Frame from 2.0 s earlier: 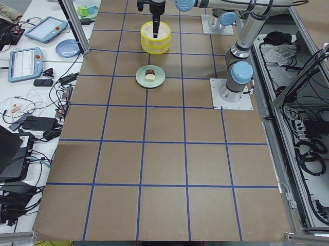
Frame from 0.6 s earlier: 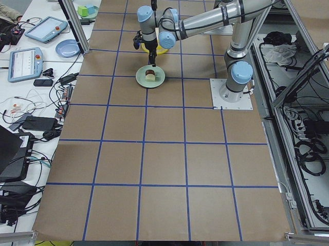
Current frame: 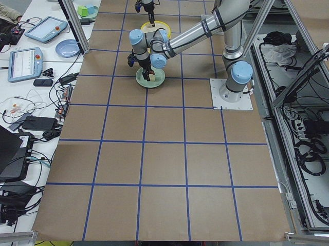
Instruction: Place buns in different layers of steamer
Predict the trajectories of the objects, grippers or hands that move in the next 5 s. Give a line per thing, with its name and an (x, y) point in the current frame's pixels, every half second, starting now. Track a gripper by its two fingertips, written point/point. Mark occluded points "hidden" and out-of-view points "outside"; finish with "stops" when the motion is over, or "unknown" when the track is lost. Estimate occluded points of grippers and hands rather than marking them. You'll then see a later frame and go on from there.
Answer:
white bun: (150, 77) (150, 78) (148, 75) (144, 69) (143, 61) (147, 45) (151, 40) (153, 43) (153, 44) (153, 44) hidden
yellow steamer layer: (156, 34) (155, 30) (154, 24) (155, 16) (155, 10) (154, 9) (154, 9) (154, 9) (153, 11) (152, 14) (152, 26)
left gripper: (148, 81)/(148, 76) (150, 82)/(149, 78) (149, 79)/(148, 75) (146, 72)/(145, 68) (145, 62)/(144, 59) (147, 46)/(147, 43) (152, 41)/(152, 39) (155, 42)/(155, 39) (151, 46)/(151, 43) (144, 51)/(144, 48) (144, 73)/(144, 69)
right gripper: (154, 27)/(153, 23) (154, 21)/(154, 19) (154, 14)/(154, 13) (154, 7)/(153, 5) (154, 2)/(153, 0) outside outside outside outside (152, 5)/(152, 3) (152, 18)/(152, 16)

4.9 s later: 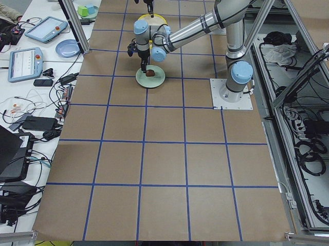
brown bun: (150, 73) (150, 73) (150, 74) (147, 69) (146, 59) (147, 44) (148, 30) stops
yellow steamer layer: (152, 26) (153, 30) (154, 33) stops
left gripper: (144, 73)/(144, 69) (146, 74)/(147, 70) (149, 76)/(149, 72) (146, 71)/(147, 68) (146, 60)/(147, 57) (147, 45)/(148, 43) (149, 31)/(149, 29) (151, 32)/(151, 29) (153, 32)/(153, 29) (150, 36)/(150, 33) (145, 42)/(146, 38)
right gripper: (152, 17)/(152, 15) (153, 21)/(153, 19) (154, 24)/(154, 22) (154, 24)/(153, 21) outside outside outside outside outside outside outside

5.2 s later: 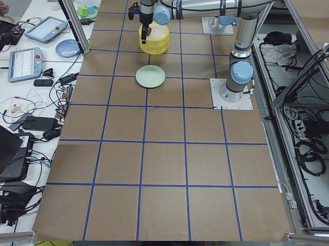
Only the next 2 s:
left gripper: (143, 44)/(144, 40) (143, 46)/(144, 42) (145, 44)/(146, 40) (148, 42)/(148, 38) (149, 40)/(149, 36)

